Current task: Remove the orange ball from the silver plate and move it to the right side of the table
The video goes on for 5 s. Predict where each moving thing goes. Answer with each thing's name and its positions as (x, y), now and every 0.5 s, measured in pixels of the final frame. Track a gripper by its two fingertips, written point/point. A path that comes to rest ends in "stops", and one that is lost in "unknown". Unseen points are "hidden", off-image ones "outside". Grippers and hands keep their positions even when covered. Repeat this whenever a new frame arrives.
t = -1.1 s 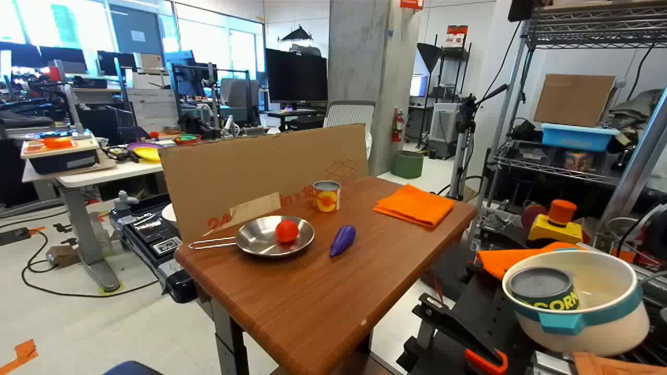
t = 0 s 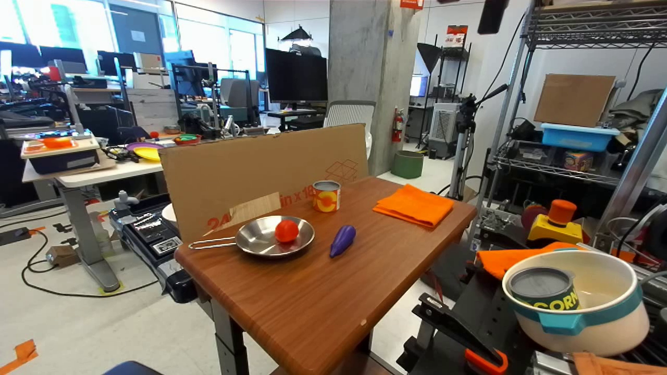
orange ball: (287, 231) (287, 231) (287, 231) (287, 231) (287, 231) (287, 231) (287, 231) (281, 229) (305, 204) (332, 178) (352, 160)
gripper: (486, 33)/(451, 5) (388, 85)/(341, 78) (325, 132)/(276, 132) (307, 170)/(262, 179) (306, 195)/(264, 209) (305, 214)/(264, 232) (298, 223)/(263, 241) (292, 229)/(273, 240) (286, 211)/(265, 221) (327, 177)/(307, 185) (371, 155)/(351, 157)

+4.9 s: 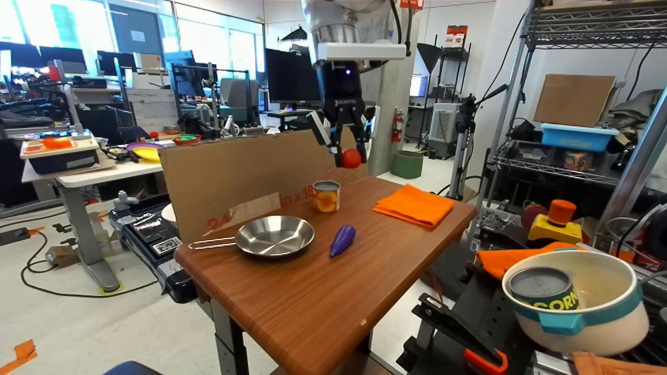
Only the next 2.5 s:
orange ball: (351, 158) (353, 165) (355, 173) (357, 179) (362, 183) (368, 186)
gripper: (362, 163)/(342, 166) (386, 133)/(367, 132) (373, 156)/(357, 155) (366, 184)/(350, 185) (373, 186)/(358, 187) (379, 189)/(360, 191)

